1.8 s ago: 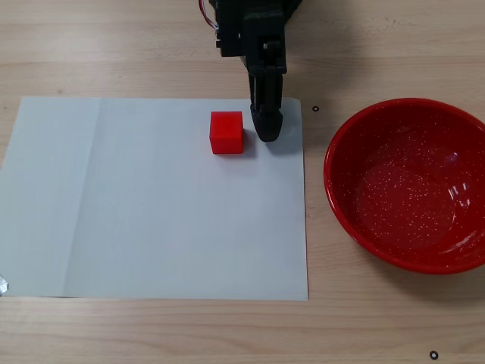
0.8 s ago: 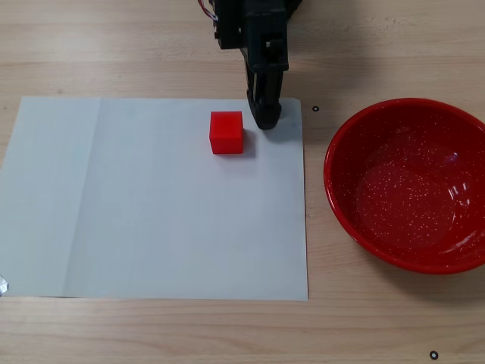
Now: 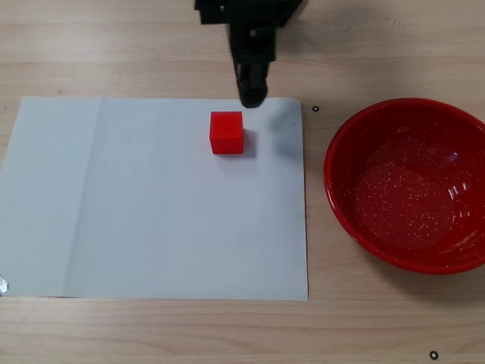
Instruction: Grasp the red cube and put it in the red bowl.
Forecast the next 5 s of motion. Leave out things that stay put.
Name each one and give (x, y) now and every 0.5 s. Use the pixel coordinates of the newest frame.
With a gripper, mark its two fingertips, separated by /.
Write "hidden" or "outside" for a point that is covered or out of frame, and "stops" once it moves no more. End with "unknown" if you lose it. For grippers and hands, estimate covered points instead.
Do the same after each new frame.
red cube: (227, 133) (227, 133) (227, 133) (227, 133) (227, 133) (227, 133) (227, 133) (227, 134) (225, 139) (235, 132) (315, 128)
black robot gripper: (252, 105)/(252, 101) (236, 132)/(237, 99) (233, 157)/(231, 103) (231, 171)/(228, 107) (233, 182)/(227, 111) (235, 193)/(228, 115) (235, 197)/(227, 117) (234, 199)/(227, 120) (224, 171)/(222, 125) (235, 166)/(233, 114) (328, 160)/(305, 104)

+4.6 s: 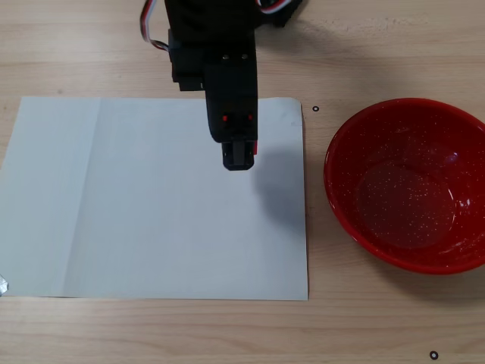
red cube: (237, 131) (334, 127) (381, 160) (418, 193) (421, 217) (432, 218) stops
black robot gripper: (238, 165)/(236, 112) (351, 159)/(322, 102) (400, 191)/(361, 143) (440, 215)/(390, 173) (436, 202)/(379, 159) (397, 164)/(377, 148) (320, 144)/(313, 135) (270, 136)/(268, 130) (268, 144)/(266, 138) (266, 144)/(264, 139) (266, 140)/(264, 135)

